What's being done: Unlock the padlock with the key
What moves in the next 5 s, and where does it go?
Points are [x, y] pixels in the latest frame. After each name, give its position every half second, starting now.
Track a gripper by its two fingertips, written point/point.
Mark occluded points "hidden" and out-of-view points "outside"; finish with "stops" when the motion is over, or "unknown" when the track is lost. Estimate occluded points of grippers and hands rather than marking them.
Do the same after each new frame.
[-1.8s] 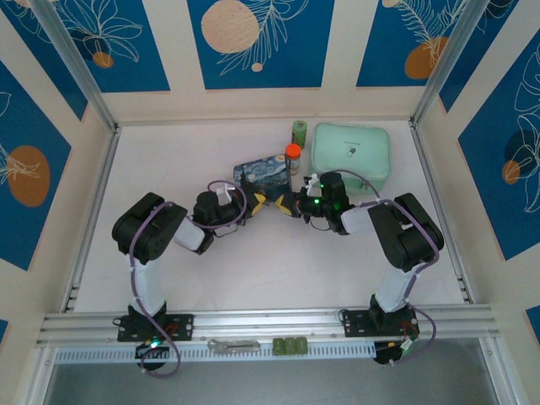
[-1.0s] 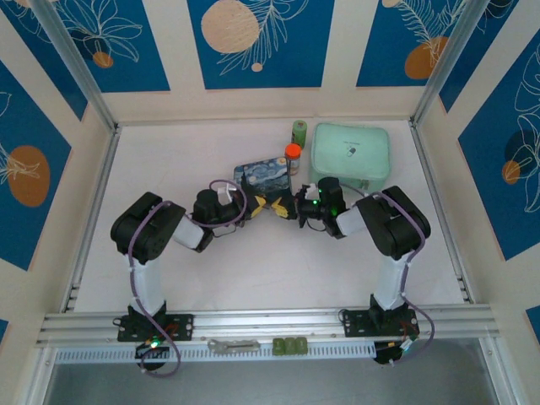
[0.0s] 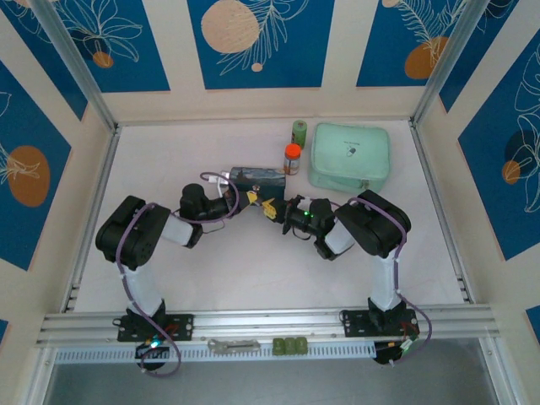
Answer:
blue painted tin box: [258, 185] [261, 187] [265, 189] stops
small black padlock: [256, 197] [261, 200] [265, 203] hidden hidden hidden hidden hidden [267, 205] stops
silver keys on a ring: [261, 207] [265, 210] [269, 213] hidden hidden hidden hidden hidden [271, 219] stops
robot's right gripper: [263, 204]/[263, 204] [272, 210]/[271, 225] [282, 197]/[293, 207] [269, 219]/[282, 213] [273, 212]/[281, 202] [273, 210]/[279, 202] [275, 210]/[279, 205] [276, 209]/[278, 207] [270, 216]/[272, 216] stops

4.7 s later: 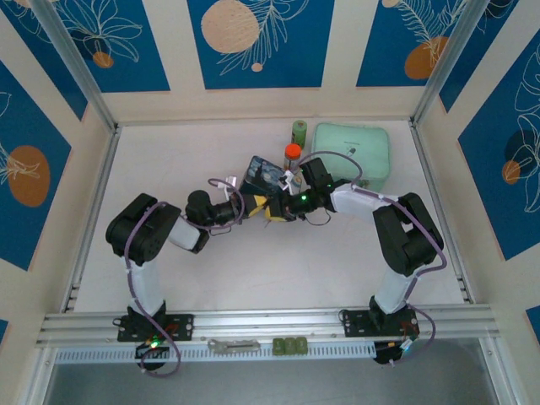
blue painted tin box: [267, 183] [267, 189] [266, 193] [266, 197] [266, 197] [269, 196] [271, 195] [271, 195] [271, 195] [272, 194] [273, 189]
small black padlock: [266, 204] [266, 206] [267, 208] [266, 219] [262, 226] hidden hidden hidden hidden hidden hidden
silver keys on a ring: [267, 219] [268, 220] [274, 220] [272, 232] [267, 239] [266, 241] [267, 241] [271, 241] [273, 241] hidden hidden
robot's left gripper: [264, 202]/[264, 202] [264, 202]/[264, 202] [265, 205]/[265, 204] [263, 217]/[263, 217] [251, 226]/[255, 219] [229, 208]/[231, 200] [227, 207]/[229, 198] [227, 207]/[229, 198] [227, 206]/[229, 197] [227, 206]/[229, 197] [228, 199]/[229, 191]
robot's right gripper: [267, 215]/[269, 216] [268, 216]/[270, 216] [270, 209]/[280, 211] [271, 198]/[285, 200] [269, 207]/[284, 205] [256, 225]/[271, 220] [258, 230]/[272, 226] [259, 230]/[270, 228] [269, 232]/[280, 229] [267, 226]/[272, 224] [271, 224]/[279, 220]

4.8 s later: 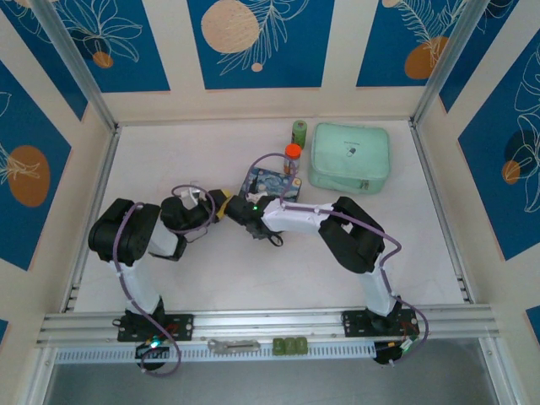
blue painted tin box: [273, 192] [273, 186] [276, 179] stops
robot's left gripper: [228, 202]/[229, 194] [228, 199]/[229, 190] [231, 190]/[232, 182] [238, 178]/[239, 171] [239, 174]/[239, 167] [244, 199]/[246, 192] [265, 206]/[270, 203] [267, 205]/[274, 204] [264, 209]/[275, 208] [268, 210]/[278, 209] [279, 211]/[279, 211]
robot's right gripper: [269, 225]/[278, 222] [276, 218]/[279, 216] [278, 211]/[280, 211] [273, 213]/[276, 213] [270, 215]/[281, 215] [271, 204]/[289, 202] [302, 171]/[320, 175] [299, 167]/[316, 172] [289, 169]/[307, 173] [289, 173]/[307, 177] [288, 176]/[306, 180]

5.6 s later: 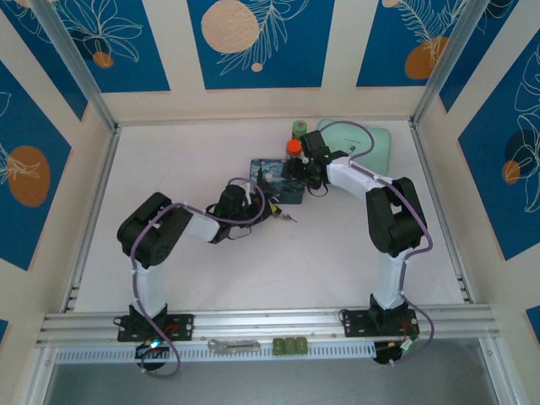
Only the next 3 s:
small black padlock: [275, 209] [265, 207] [255, 205] [249, 233] [247, 240] stops
silver keys on a ring: [288, 218] [277, 215] [265, 212] [257, 242] [254, 251] stops
robot's left gripper: [272, 210]/[272, 209] [265, 205]/[265, 204] [250, 206]/[251, 206] [246, 233]/[246, 233] [243, 241]/[248, 240] [213, 222]/[234, 218] [160, 187]/[191, 181]
robot's right gripper: [288, 175]/[306, 181] [288, 175]/[305, 181] [288, 175]/[306, 180] [290, 172]/[314, 175] [300, 184]/[325, 186] [336, 185]/[362, 189] [367, 197]/[391, 204]

